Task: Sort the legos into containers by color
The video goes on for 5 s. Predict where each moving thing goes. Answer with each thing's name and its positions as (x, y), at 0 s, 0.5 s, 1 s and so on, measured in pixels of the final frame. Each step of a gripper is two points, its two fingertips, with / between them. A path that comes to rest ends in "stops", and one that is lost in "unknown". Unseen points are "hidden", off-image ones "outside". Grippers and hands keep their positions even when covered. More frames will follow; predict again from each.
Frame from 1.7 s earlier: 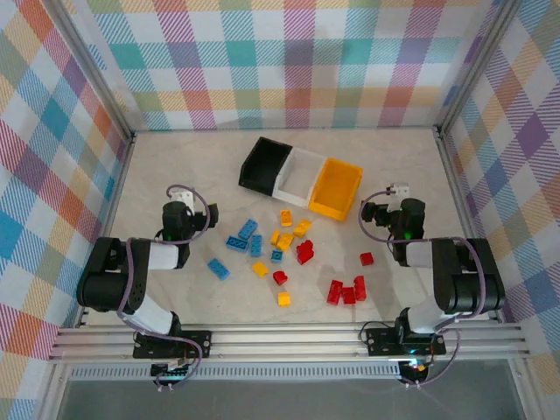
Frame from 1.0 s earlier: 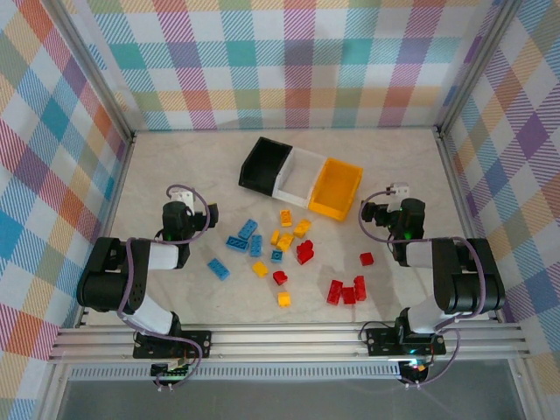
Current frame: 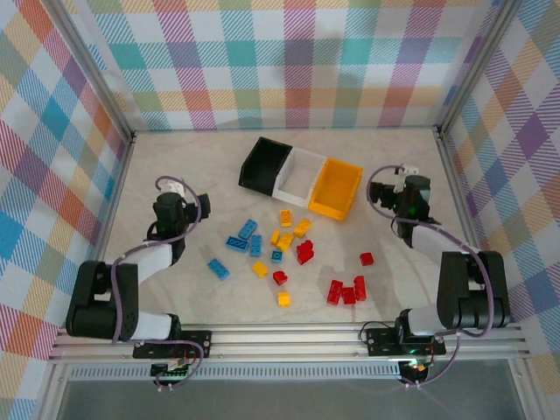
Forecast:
small red square brick: (367, 259) (367, 259) (367, 259) (367, 259) (367, 259) (363, 246) (346, 194) (333, 190) (332, 203) stops
robot's left gripper: (170, 201)/(200, 196) (171, 196)/(201, 187) (204, 223)/(232, 215) (203, 229)/(231, 221) (203, 232)/(231, 224) (203, 234)/(231, 225) (210, 237)/(237, 228) (219, 236)/(247, 229) (222, 237)/(250, 231) (233, 236)/(261, 232) (240, 239)/(267, 236)
robot's right gripper: (375, 184)/(404, 186) (371, 197)/(398, 210) (354, 249)/(376, 256) (356, 257)/(376, 260) (359, 259)/(373, 261) (361, 257)/(370, 258) (339, 188)/(348, 191) (328, 189)/(338, 192) (329, 191)/(345, 195) (347, 245)/(364, 249) (352, 279)/(368, 282)

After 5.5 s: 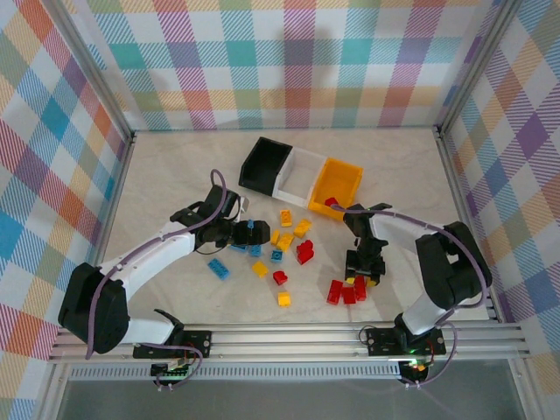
long red brick: (360, 288) (350, 242) (339, 196) (332, 192) (331, 194) (321, 195) stops
red square brick: (348, 296) (348, 296) (348, 296) (348, 296) (348, 296) (348, 296) (348, 296) (348, 295) (345, 270) (341, 229) (337, 192)
long red rectangular brick: (334, 292) (334, 292) (334, 292) (334, 292) (334, 292) (334, 292) (334, 292) (329, 288) (318, 281) (306, 274) (294, 268)
robot's left gripper: (239, 239)/(266, 236) (239, 239)/(266, 236) (238, 239)/(266, 237) (233, 241)/(261, 241) (235, 240)/(263, 240) (234, 240)/(263, 241) (234, 244)/(262, 243) (233, 247)/(261, 245) (234, 248)/(262, 245) (238, 243)/(267, 242) (215, 250)/(244, 245)
robot's right gripper: (352, 283)/(366, 285) (359, 278)/(366, 279) (336, 190)/(343, 191) (328, 189)/(335, 189) (328, 189)/(340, 190) (339, 265)/(358, 267) (345, 297)/(361, 300) (342, 298)/(360, 300) (344, 291)/(350, 292) (338, 204)/(345, 206) (333, 193)/(340, 194)

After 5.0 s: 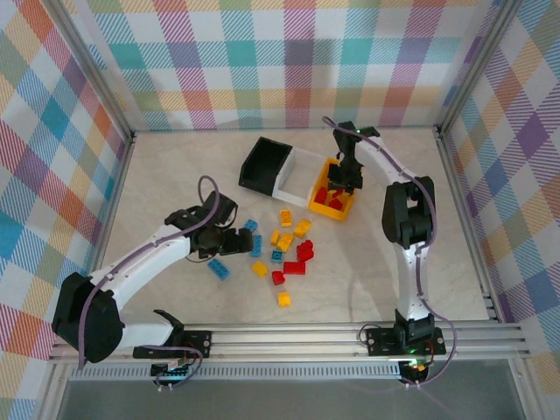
long blue brick: (219, 269) (219, 269) (219, 269) (219, 267) (225, 236) (255, 169) (270, 170) stops
robot's left gripper: (217, 249)/(246, 245) (202, 265)/(229, 250) (202, 285)/(224, 268) (211, 278)/(224, 268) (221, 237)/(228, 233) (252, 169)/(260, 167) (262, 169)/(274, 167) (251, 177)/(270, 173) (227, 207)/(249, 202) (221, 216)/(242, 210) (221, 220)/(242, 214)
robot's right gripper: (333, 193)/(340, 194) (331, 193)/(342, 196) (328, 189)/(343, 192) (322, 215)/(336, 218) (325, 237)/(340, 240) (321, 238)/(335, 242) (317, 240)/(332, 243) (305, 260)/(327, 258) (297, 251)/(318, 247) (299, 255)/(315, 251) (307, 248)/(322, 244)

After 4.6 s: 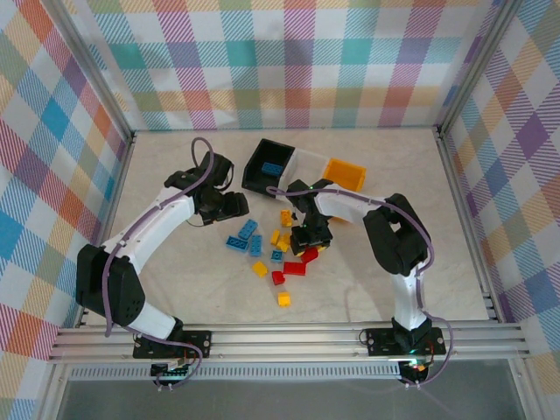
red studded brick: (308, 249) hidden hidden (336, 186) hidden (339, 180) stops
narrow red brick: (310, 256) (312, 256) (312, 256) (312, 256) (312, 256) (312, 256) (312, 256) (322, 228) (333, 199) hidden hidden
long blue brick: (237, 244) (237, 244) (237, 244) (237, 244) (236, 246) (234, 253) (232, 255) (230, 258) (229, 260) (232, 241) (246, 196)
robot's left gripper: (220, 217)/(241, 211) (222, 220)/(243, 214) (226, 230)/(248, 225) (227, 243)/(248, 239) (225, 240)/(246, 239) (218, 250)/(237, 249) (219, 251)/(236, 249) (217, 258)/(236, 255) (227, 264)/(236, 262) (230, 255)/(236, 253) (248, 180)/(254, 178)
robot's right gripper: (300, 254)/(314, 251) (310, 237)/(326, 234) (328, 187)/(345, 188) (328, 194)/(350, 195) (308, 253)/(333, 251) (303, 256)/(322, 256) (305, 256)/(318, 256) (313, 229)/(326, 230) (332, 184)/(343, 186) (331, 186)/(348, 188) (314, 237)/(332, 238)

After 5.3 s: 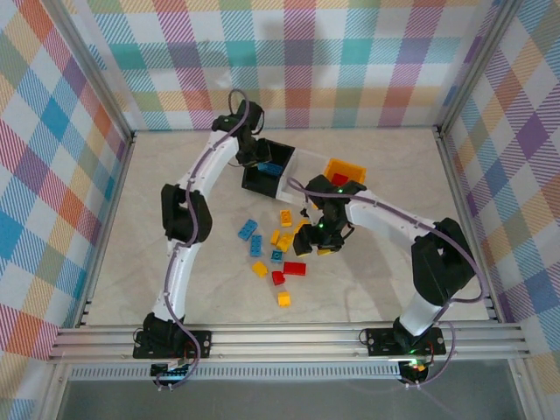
long red rectangular brick: (294, 268) (294, 268) (294, 268) (293, 268) (301, 273) (311, 276) (313, 276) (325, 240) (341, 192) stops
long blue brick: (261, 162) (264, 180) stops
robot's left gripper: (259, 163)/(265, 161) (258, 170)/(272, 166) (241, 184)/(260, 178) (223, 232)/(244, 227) (224, 232)/(244, 227) (225, 232)/(246, 227) (219, 235)/(240, 229) (216, 238)/(238, 232) (224, 236)/(245, 233) (233, 227)/(252, 227) (239, 226)/(256, 227)
robot's right gripper: (300, 254)/(318, 253) (296, 258)/(315, 255) (292, 267)/(307, 254) (290, 270)/(302, 254) (303, 275)/(320, 267) (298, 272)/(327, 272) (298, 274)/(326, 279) (303, 266)/(323, 268) (329, 190)/(347, 195) (325, 182)/(347, 188) (329, 181)/(354, 187)

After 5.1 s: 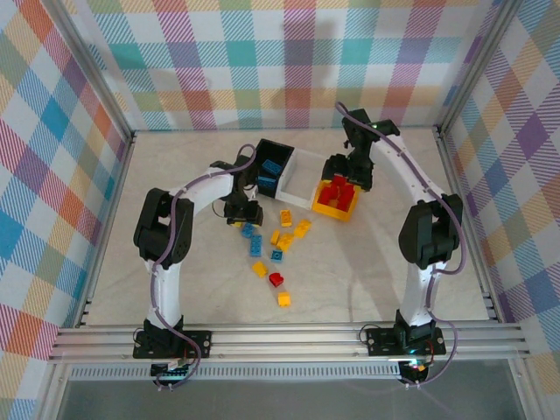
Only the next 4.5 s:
long blue brick: (248, 228) (246, 228) (247, 214) (248, 190) (255, 183) (264, 179) (272, 176) stops
robot's left gripper: (242, 226)/(256, 226) (243, 225)/(257, 225) (241, 227)/(250, 228) (244, 203)/(252, 203) (256, 165)/(264, 164) (253, 173)/(272, 171) (213, 214)/(236, 212) (201, 229)/(224, 227) (199, 233)/(223, 230) (206, 241)/(230, 238)
robot's right gripper: (328, 182)/(353, 188) (323, 183)/(348, 189) (322, 183)/(347, 189) (320, 185)/(346, 192) (308, 199)/(333, 206) (292, 229)/(317, 229) (278, 303)/(303, 292) (276, 307)/(299, 297) (287, 298)/(295, 294) (303, 219)/(312, 219)

